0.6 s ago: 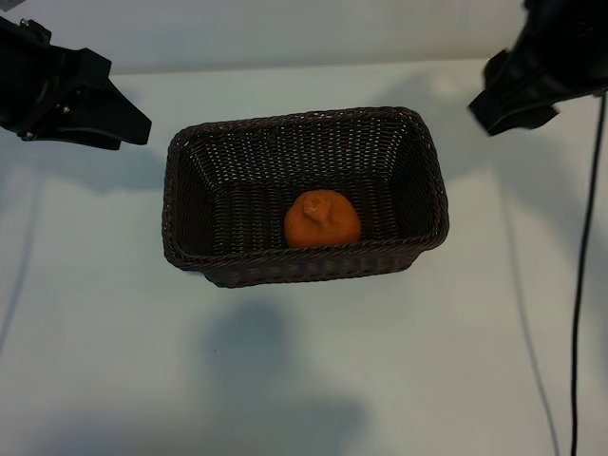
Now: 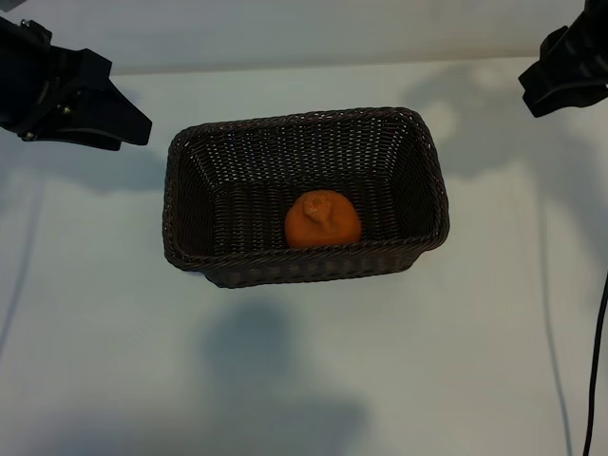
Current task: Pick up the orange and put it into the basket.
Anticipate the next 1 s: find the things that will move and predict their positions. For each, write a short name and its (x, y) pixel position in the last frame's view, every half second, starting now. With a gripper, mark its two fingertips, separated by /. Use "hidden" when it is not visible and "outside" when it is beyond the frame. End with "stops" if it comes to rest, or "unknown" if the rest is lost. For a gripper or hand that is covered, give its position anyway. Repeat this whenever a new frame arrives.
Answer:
robot's right gripper: (531, 106)/(568, 87) (530, 177)/(567, 165) (519, 174)/(555, 165)

